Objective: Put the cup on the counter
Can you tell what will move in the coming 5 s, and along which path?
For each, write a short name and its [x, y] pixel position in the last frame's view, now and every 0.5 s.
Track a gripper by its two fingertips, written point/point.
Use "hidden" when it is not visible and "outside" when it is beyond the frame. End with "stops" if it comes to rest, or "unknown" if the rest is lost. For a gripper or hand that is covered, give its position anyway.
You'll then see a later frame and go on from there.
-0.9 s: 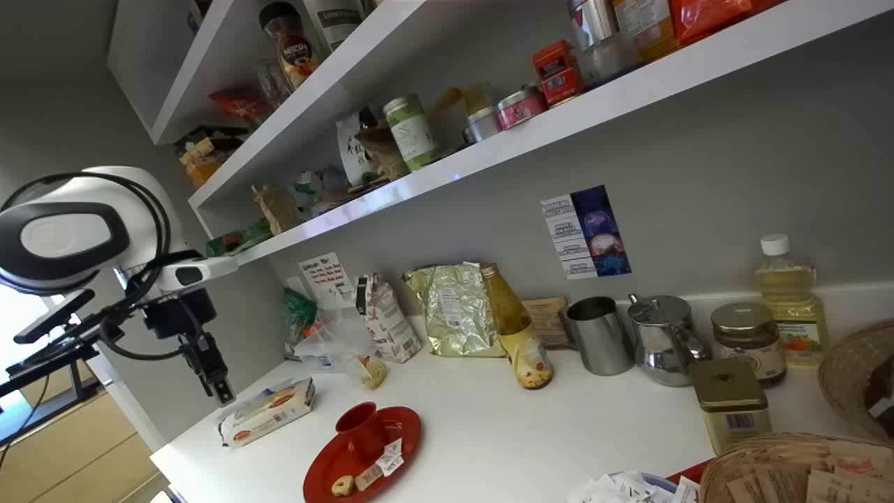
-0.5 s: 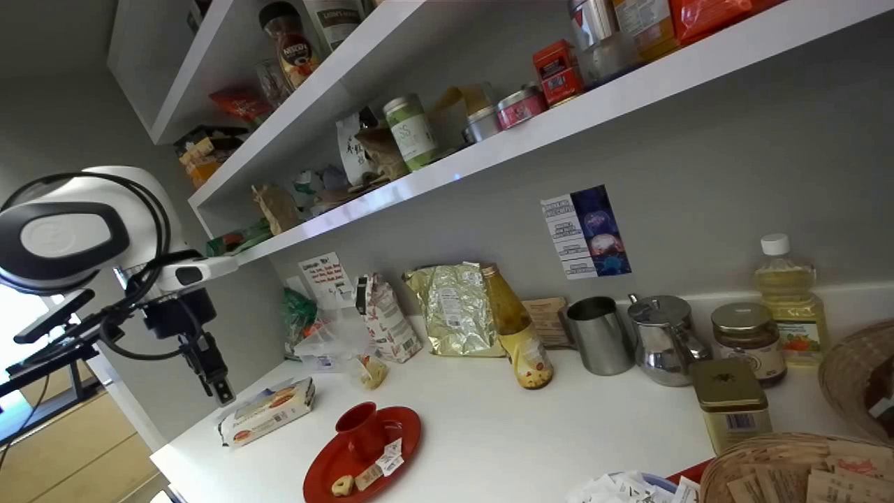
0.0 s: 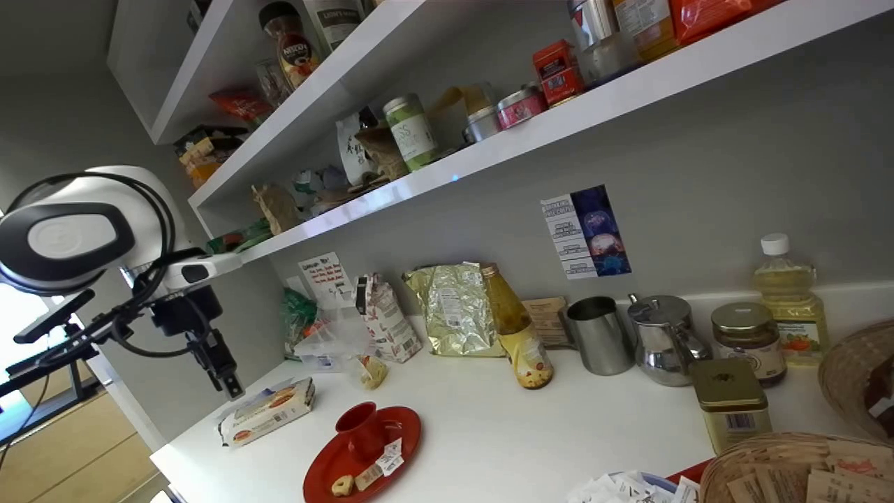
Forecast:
gripper: [240, 398]/[227, 390] [294, 376]/[276, 367] [332, 388]/[312, 378] [358, 381]/[337, 371] [371, 407]/[350, 395] [379, 423]/[358, 410] [383, 444]/[366, 433] [379, 446]/[376, 444] [378, 447]/[376, 446] [382, 428]/[380, 427] [387, 432]/[386, 431]

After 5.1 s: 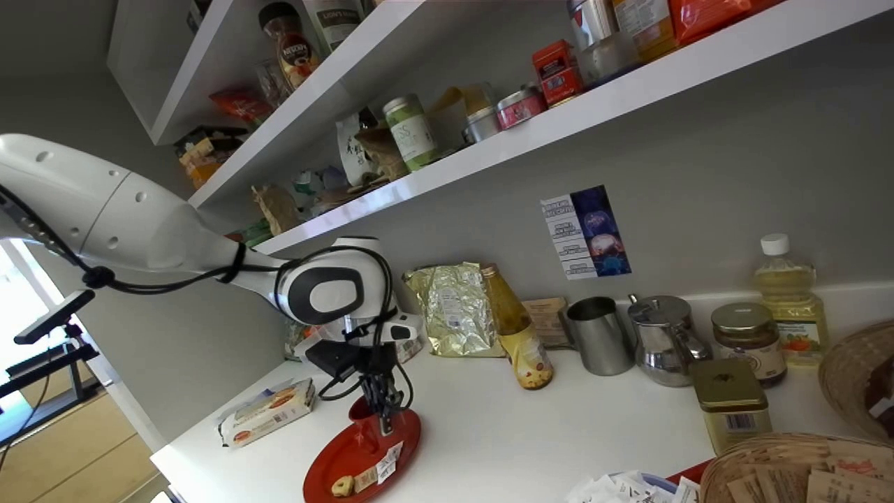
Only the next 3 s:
red cup: [374, 422] [389, 458] [393, 472] [391, 479] [388, 487] stops
gripper: [389, 436]/[387, 435] [400, 477]/[399, 475] [401, 492]/[399, 489] [398, 501]/[396, 499] outside outside outside/[383, 501]

